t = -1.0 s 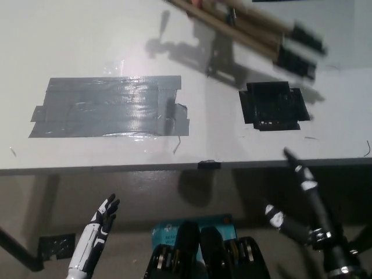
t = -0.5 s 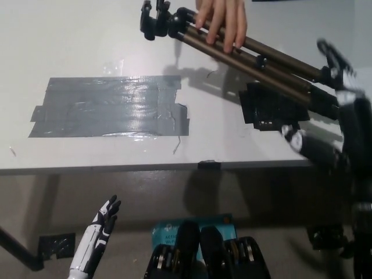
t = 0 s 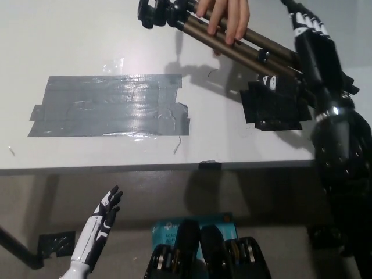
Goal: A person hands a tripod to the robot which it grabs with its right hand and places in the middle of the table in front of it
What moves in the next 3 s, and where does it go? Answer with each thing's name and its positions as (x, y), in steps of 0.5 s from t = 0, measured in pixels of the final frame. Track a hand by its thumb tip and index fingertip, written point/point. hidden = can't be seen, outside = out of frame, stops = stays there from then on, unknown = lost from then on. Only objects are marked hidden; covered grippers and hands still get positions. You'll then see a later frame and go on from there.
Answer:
bronze and black tripod: (246, 48) (245, 48) (255, 57) (263, 59) (270, 59) (273, 91) (274, 98)
left robot hand: (119, 208)/(122, 192) (120, 202)/(123, 186) (123, 202)/(124, 184) (124, 203)/(124, 183) (126, 197)/(125, 177) stops
right robot hand: (259, 78)/(282, 0) (248, 83)/(257, 12) (253, 70)/(260, 35) (258, 69)/(271, 27) (260, 66)/(257, 27) (257, 105)/(251, 66) (254, 116)/(250, 69)
human hand: (217, 55)/(238, 40) (217, 58)/(239, 44) (231, 65)/(257, 53) (235, 56)/(273, 37) outside outside outside

